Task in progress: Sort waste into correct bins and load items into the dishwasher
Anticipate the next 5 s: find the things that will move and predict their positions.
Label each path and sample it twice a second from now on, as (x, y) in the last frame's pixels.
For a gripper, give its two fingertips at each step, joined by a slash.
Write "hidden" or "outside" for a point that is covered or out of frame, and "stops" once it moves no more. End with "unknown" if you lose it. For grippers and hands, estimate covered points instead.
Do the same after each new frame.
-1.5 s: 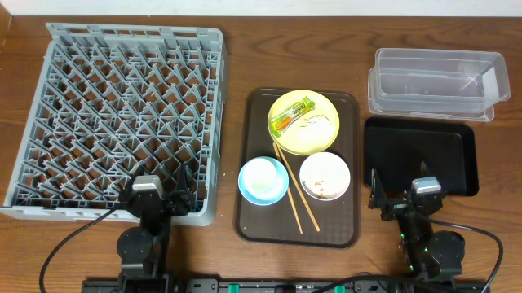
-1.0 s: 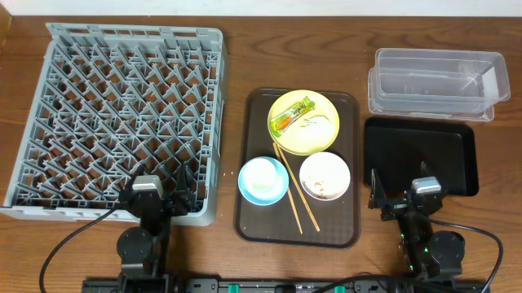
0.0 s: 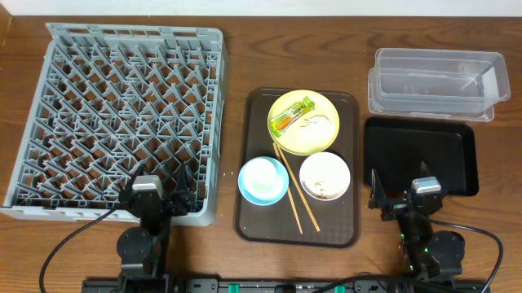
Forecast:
right gripper: (374, 169)/(423, 163) (374, 169)/(423, 164) (374, 169)/(422, 165) (373, 161)/(419, 160) (359, 129)/(374, 145) (327, 108)/(338, 129) (305, 117)/(314, 138) (306, 122)/(313, 142) (324, 105)/(328, 127) (344, 84)/(347, 107) (319, 108)/(322, 125)

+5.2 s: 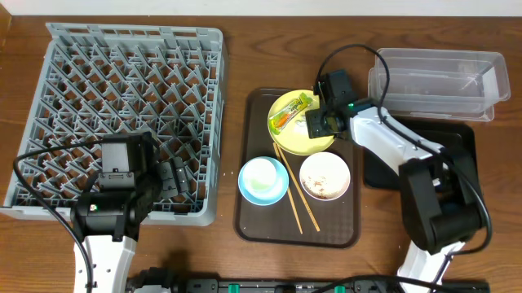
crumpled white napkin: (311, 125) (341, 95) (357, 79) hidden (472, 96) (472, 96) (472, 96) (472, 96) (472, 96) hidden hidden
green and orange snack wrapper: (290, 113) (290, 113) (290, 113) (290, 113) (290, 113) (290, 113) (290, 113) (296, 128) (351, 99) (414, 85) (427, 95)
right gripper: (308, 117)/(312, 133) (340, 90)/(342, 102) (379, 70)/(378, 84) (378, 68)/(375, 89) (305, 83)/(304, 104) (285, 97)/(292, 111) (277, 112)/(295, 116) (292, 123)/(299, 125) (347, 88)/(353, 91) (401, 58)/(403, 71) (383, 65)/(381, 89)

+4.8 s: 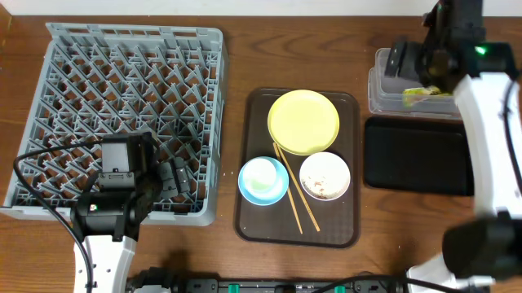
pale pink bowl: (325, 176) (325, 176) (325, 176) (325, 176) (325, 176) (325, 176) (325, 175) (325, 172) hidden (385, 144) (398, 143)
rice and food scraps: (324, 178) hidden hidden hidden hidden hidden hidden hidden hidden (386, 152) (393, 157)
right gripper: (396, 47)/(391, 75) (362, 93)/(364, 111) (328, 138)/(337, 146) (294, 184)/(310, 182) (294, 183)/(309, 180) (295, 182)/(308, 179) (299, 181)/(305, 179) (302, 175)/(308, 173) (325, 152)/(331, 151) (373, 136)/(378, 141) (395, 134)/(399, 139)

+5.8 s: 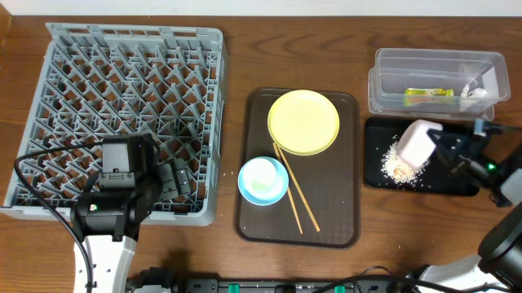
pale pink bowl: (418, 142) (404, 138) (387, 127) (346, 103) (312, 114) (309, 116) (307, 118) hidden (308, 125) stops
rice and food scraps: (403, 166) (412, 165) (419, 163) (419, 163) (424, 160) (424, 160) (424, 160) (424, 160) (423, 161) stops
white cup: (261, 177) (261, 177) (261, 177) (261, 177) (261, 177) (261, 177) (261, 177) (262, 178) (265, 168) (267, 136) (264, 123)
left gripper: (147, 168)/(185, 174) (147, 168)/(185, 174) (147, 168)/(185, 174) (147, 168)/(185, 174) (147, 168)/(185, 174) (147, 168)/(185, 174) (147, 168)/(185, 174) (147, 168)/(185, 174) (168, 161)/(199, 167) (220, 145)/(233, 150) (247, 129)/(255, 143)
right gripper: (429, 131)/(432, 136) (414, 125)/(417, 130) (394, 114)/(396, 119) (339, 99)/(342, 105) (297, 127)/(303, 129) (293, 131)/(300, 132) (283, 144)/(292, 147) (272, 165)/(281, 170) (274, 158)/(278, 163) (280, 127)/(281, 132) (282, 114)/(282, 119)

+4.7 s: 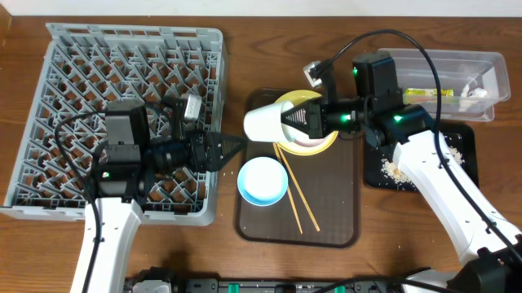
white cup: (268, 123) (262, 124) (264, 127) (265, 127) (258, 115) (226, 118) (181, 129) (140, 158) (143, 167) (142, 167) hidden
left gripper: (241, 138)/(246, 143) (251, 122)/(261, 142) (258, 123)/(269, 143) (261, 123)/(271, 143) (256, 115)/(265, 132) (226, 116)/(234, 132) (184, 124)/(192, 140) (145, 151)/(152, 168) (147, 154)/(156, 172) (160, 146)/(170, 168) (212, 143)/(216, 164)
right gripper: (282, 115)/(282, 120) (282, 113)/(282, 118) (284, 114)/(285, 119) (285, 111)/(288, 122) (285, 114)/(286, 121) (300, 123)/(301, 128) (331, 132)/(333, 138) (349, 129)/(351, 136) (348, 130)/(350, 136) (350, 132)/(352, 139) (372, 134)/(374, 140)

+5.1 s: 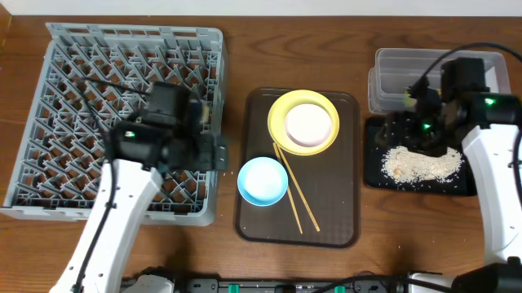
light blue bowl: (263, 181) (263, 181) (263, 181) (263, 181) (263, 181) (261, 176) (250, 161) (208, 119) (176, 99) (167, 88) (150, 91)
left gripper: (222, 142)/(225, 163) (275, 156)/(275, 177) (286, 178)/(296, 194) (282, 183)/(291, 195) (283, 186)/(289, 192) (282, 182)/(286, 187) (270, 167)/(274, 172) (224, 123)/(228, 129) (185, 91)/(192, 96) (166, 78)/(171, 81) (145, 84)/(149, 87)

